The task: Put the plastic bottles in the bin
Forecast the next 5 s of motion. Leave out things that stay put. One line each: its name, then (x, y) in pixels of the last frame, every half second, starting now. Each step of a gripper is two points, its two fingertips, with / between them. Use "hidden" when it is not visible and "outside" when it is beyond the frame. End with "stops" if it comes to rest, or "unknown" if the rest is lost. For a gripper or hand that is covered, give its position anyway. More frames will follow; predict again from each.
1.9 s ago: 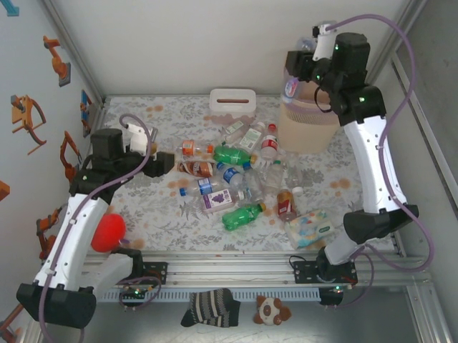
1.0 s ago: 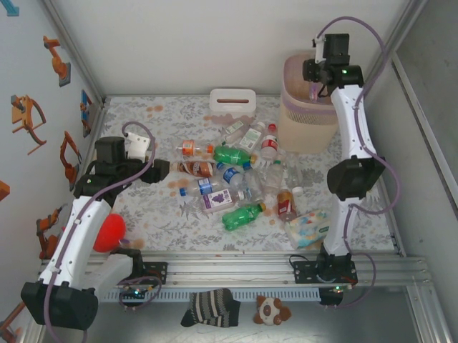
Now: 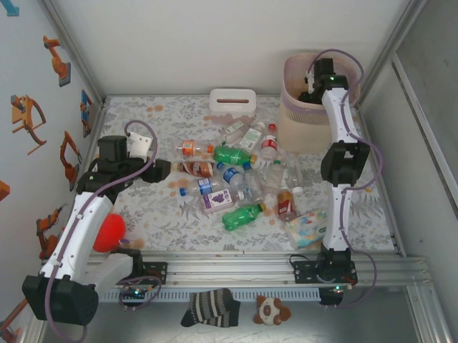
clear bottle with orange cap: (193, 148) (193, 148) (193, 148) (193, 148) (193, 148) (193, 148) (193, 148) (193, 149) (193, 151) (198, 145) (206, 135)
robot's left gripper: (150, 158)/(167, 164) (150, 158)/(167, 164) (150, 158)/(168, 164) (155, 163)/(171, 168) (170, 163)/(185, 170) (177, 147)/(190, 157) (178, 139)/(189, 155) (188, 140)/(197, 158) (181, 149)/(189, 163) (178, 156)/(185, 165) (180, 145)/(189, 154)
robot's right gripper: (303, 107)/(317, 106) (300, 111)/(318, 110) (307, 85)/(328, 84) (310, 81)/(330, 82) (311, 92)/(331, 94) (312, 101)/(333, 103) (312, 103)/(333, 104) (312, 104)/(332, 106) (311, 106)/(332, 107) (309, 107)/(329, 108) (297, 105)/(313, 109)

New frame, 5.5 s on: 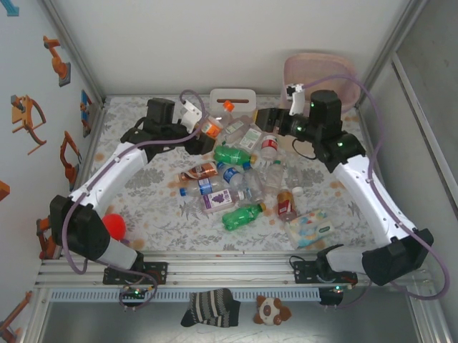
clear bottle with orange cap: (215, 124) (231, 112) (240, 102) (245, 95) (251, 89) (278, 76) (321, 61) (313, 79) (307, 91) hidden hidden
robot's left gripper: (206, 132)/(215, 142) (230, 123)/(240, 132) (240, 117)/(250, 127) (240, 116)/(249, 126) (231, 116)/(244, 128) (220, 123)/(234, 136) (209, 128)/(224, 141) (207, 129)/(223, 141) (207, 129)/(223, 142) (209, 132)/(224, 143) (205, 135)/(222, 146)
robot's right gripper: (255, 114)/(269, 115) (238, 108)/(251, 106) (232, 111)/(241, 108) (232, 109)/(239, 107) (233, 101)/(243, 98) (270, 78)/(284, 78) (307, 64)/(322, 68) (304, 85)/(316, 89) (297, 101)/(308, 104) (292, 108)/(306, 112) (295, 96)/(311, 101)

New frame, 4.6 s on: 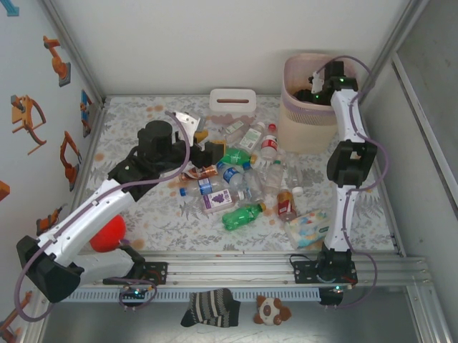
brown coffee bottle: (198, 172) (198, 172) (198, 172) (198, 172) (198, 172) (198, 172) (195, 170) (192, 169) (192, 168) (191, 167) (192, 157)
robot's left gripper: (209, 133)/(224, 144) (203, 136)/(220, 147) (197, 147)/(214, 159) (195, 164)/(207, 176) (192, 163)/(203, 175) (196, 161)/(207, 173) (188, 166)/(200, 176) (180, 174)/(191, 181) (181, 175)/(190, 181) (181, 176)/(188, 180) (181, 169)/(188, 173)
robot's right gripper: (292, 106)/(307, 111) (297, 90)/(313, 95) (305, 79)/(323, 83) (309, 88)/(328, 92) (310, 98)/(329, 103) (310, 102)/(329, 106) (310, 103)/(330, 107) (309, 106)/(328, 110) (309, 106)/(328, 110) (309, 107)/(327, 111) (297, 104)/(314, 108)

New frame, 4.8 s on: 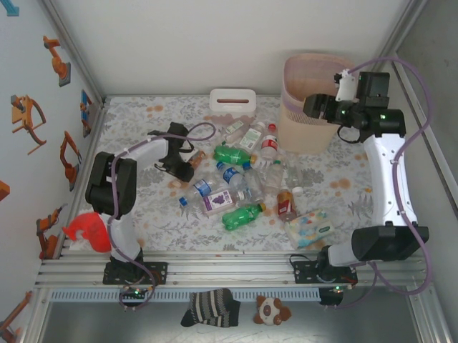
brown coffee bottle: (190, 166) (194, 144) (208, 126) (223, 121) (228, 116) (233, 112) (252, 91) (298, 69) (322, 71) (326, 86) hidden
robot's left gripper: (181, 175)/(188, 179) (187, 156)/(194, 160) (208, 139)/(213, 143) (227, 137)/(229, 142) (231, 135)/(232, 141) (227, 132)/(229, 143) (215, 134)/(221, 146) (207, 134)/(215, 146) stops
robot's right gripper: (305, 105)/(323, 109) (277, 106)/(293, 109) (241, 113)/(256, 113) (222, 115)/(233, 111) (216, 118)/(222, 112) (218, 116)/(224, 110) (240, 86)/(251, 81) (287, 59)/(302, 58) (318, 58)/(332, 60) (317, 88)/(330, 89) (312, 107)/(326, 108)

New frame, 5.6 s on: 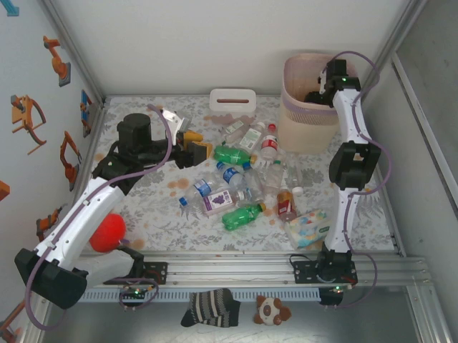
water bottle with blue label and cap: (200, 189) (200, 189) (200, 189) (200, 189) (200, 189) (200, 189) (199, 188) (198, 187) (200, 173) (210, 152) (216, 138)
robot's left gripper: (203, 138)/(211, 148) (201, 139)/(210, 149) (198, 146)/(208, 153) (188, 158)/(200, 165) (193, 176)/(205, 184) (191, 182)/(204, 192) (189, 186)/(202, 195) (189, 187)/(200, 195) (193, 173)/(204, 181) (207, 153)/(216, 160) (218, 141)/(224, 151)
robot's right gripper: (309, 108)/(327, 109) (311, 97)/(330, 99) (317, 75)/(339, 79) (321, 74)/(342, 79) (319, 85)/(341, 89) (321, 85)/(343, 89) (321, 85)/(343, 89) (320, 86)/(341, 90) (309, 88)/(328, 92) (291, 86)/(304, 88) (254, 98)/(264, 92)

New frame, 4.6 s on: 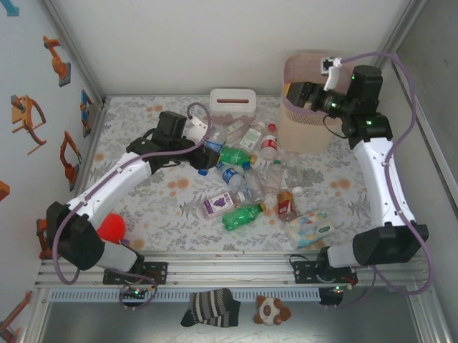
water bottle with blue label and cap: (213, 148) (217, 135) (216, 133) (216, 132) (217, 131) (228, 124) (270, 96) (311, 67) (308, 73) (306, 78) hidden
robot's left gripper: (210, 151)/(219, 158) (220, 139)/(225, 149) (225, 135)/(226, 148) (227, 136)/(227, 150) (227, 136)/(227, 151) (218, 133)/(223, 152) (214, 134)/(220, 152) (212, 135)/(218, 154) (210, 136)/(217, 154) stops
robot's right gripper: (284, 87)/(297, 88) (250, 101)/(258, 94) (226, 131)/(228, 111) (211, 133)/(212, 117) (211, 131)/(212, 118) (215, 123)/(219, 112) (265, 71)/(277, 68) (306, 51)/(321, 52) (306, 61)/(321, 61) (292, 84)/(305, 84) (290, 102)/(301, 102)

